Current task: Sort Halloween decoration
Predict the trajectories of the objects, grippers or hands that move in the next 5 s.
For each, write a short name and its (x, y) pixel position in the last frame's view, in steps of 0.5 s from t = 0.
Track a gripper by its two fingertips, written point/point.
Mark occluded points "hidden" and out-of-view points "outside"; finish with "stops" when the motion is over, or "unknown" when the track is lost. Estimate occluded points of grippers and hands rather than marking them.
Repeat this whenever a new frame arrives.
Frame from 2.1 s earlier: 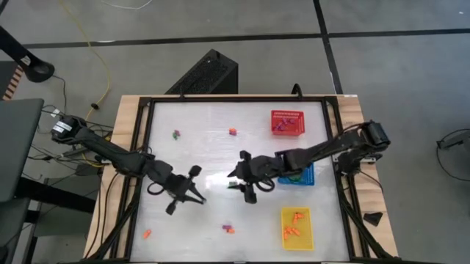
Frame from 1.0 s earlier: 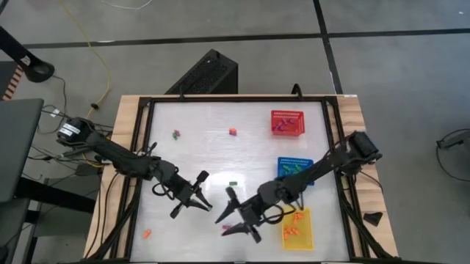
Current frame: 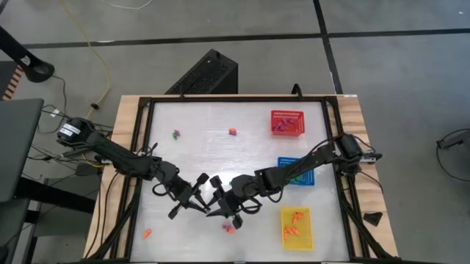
green toy piece: (207, 211) (207, 212) hidden hidden hidden hidden hidden (290, 171) stops
robot's left gripper: (209, 211)/(208, 212) (209, 211)/(208, 212) (210, 208)/(209, 211) (214, 195)/(210, 203) (211, 192)/(208, 200) (211, 192)/(207, 200) (211, 192)/(207, 200) (207, 192)/(204, 200) stops
robot's right gripper: (207, 217)/(204, 210) (209, 218)/(206, 214) (208, 215)/(207, 212) (220, 210)/(219, 208) (263, 194)/(263, 192) (288, 172)/(289, 169) (290, 171)/(293, 163) (244, 209)/(242, 199) (224, 228)/(223, 218) (225, 231)/(224, 222) (226, 233)/(225, 224)

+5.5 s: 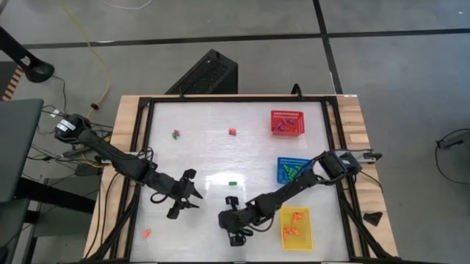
robot's left gripper: (203, 199)/(200, 207) (201, 201)/(198, 209) (201, 201)/(198, 209) (202, 199)/(199, 207) (204, 199)/(201, 207) (203, 199)/(201, 207) (206, 197)/(203, 205) (212, 199)/(209, 206) (229, 183)/(229, 190) (235, 179)/(234, 186) (231, 182)/(231, 183)
robot's right gripper: (224, 227)/(224, 224) (224, 222)/(224, 222) (236, 194)/(236, 194) (271, 123)/(272, 123) (283, 115)/(284, 114) (283, 119)/(286, 116) (272, 134)/(277, 127) (256, 169)/(259, 161) (254, 177)/(256, 169) stops

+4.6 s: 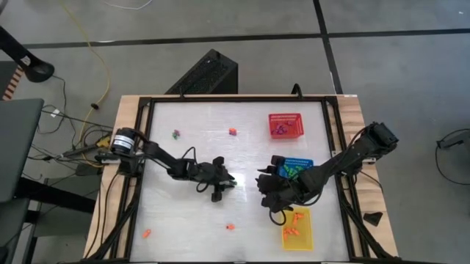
green toy piece: (233, 183) (238, 183) (255, 177) (272, 167) (281, 169) (286, 169) stops
robot's left gripper: (234, 180)/(234, 187) (233, 182)/(233, 183) (256, 183)/(256, 184) (276, 160)/(276, 160) (293, 168)/(293, 170) (280, 160)/(279, 170) (207, 132)/(208, 142) (176, 129)/(181, 134) (178, 131)/(184, 134) (180, 131)/(185, 134) (185, 129)/(190, 132)
robot's right gripper: (256, 178)/(258, 170) (256, 180)/(258, 171) (260, 187)/(263, 179) (281, 154)/(281, 153) (291, 123)/(292, 122) (289, 128)/(289, 128) (266, 153)/(266, 152) (255, 147)/(255, 147) (253, 146)/(253, 145) stops

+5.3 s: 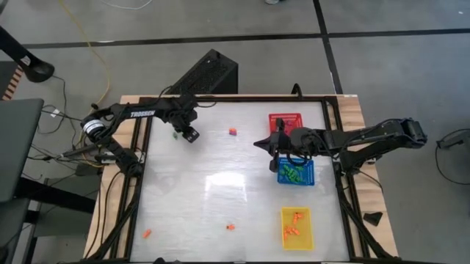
robot's left gripper: (187, 132)/(191, 135) (187, 134)/(188, 136) (205, 138)/(205, 138) (258, 133)/(258, 133) (281, 124)/(282, 125) (268, 118)/(272, 124) (213, 112)/(216, 120) (209, 150)/(210, 159) (205, 152)/(206, 161) (204, 154)/(204, 162) (204, 156)/(204, 164)
robot's right gripper: (254, 144)/(254, 143) (259, 147)/(260, 146) (276, 149)/(276, 149) (277, 146)/(277, 145) (281, 141)/(282, 140) (281, 140)/(281, 139) (276, 145)/(276, 144) (252, 146)/(252, 145) (231, 131)/(232, 129) (228, 131)/(231, 125) (229, 129)/(233, 124)

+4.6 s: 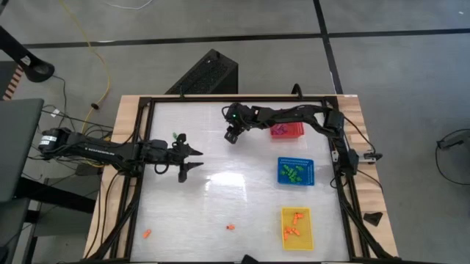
robot's left gripper: (203, 155)/(204, 163) (204, 156)/(204, 165) (204, 157)/(204, 166) (203, 163)/(202, 171) stops
robot's right gripper: (227, 129)/(231, 123) (230, 130)/(234, 125) (235, 133)/(236, 132) (231, 132)/(231, 132) (231, 148)/(231, 147) (232, 206)/(231, 203) (229, 235)/(226, 225) (230, 234)/(227, 223) (231, 231)/(230, 225) (243, 224)/(243, 224) (290, 220)/(290, 219)

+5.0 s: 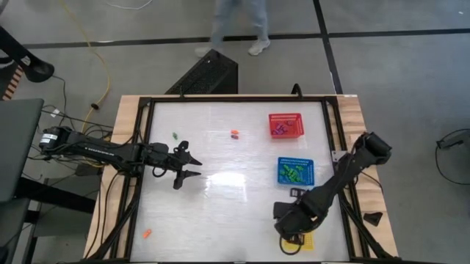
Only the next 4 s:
robot's left gripper: (202, 165)/(201, 174) (202, 165)/(202, 174) (200, 177)/(198, 185) (170, 218)/(165, 226) (173, 196)/(171, 205) (195, 188)/(193, 197) stops
robot's right gripper: (290, 220)/(290, 219) (296, 220)/(296, 216) (281, 224)/(282, 217) (262, 216)/(263, 209) (247, 178)/(250, 172) (230, 140)/(233, 135) (232, 140)/(235, 135) (232, 139)/(235, 134) (235, 141)/(235, 141)

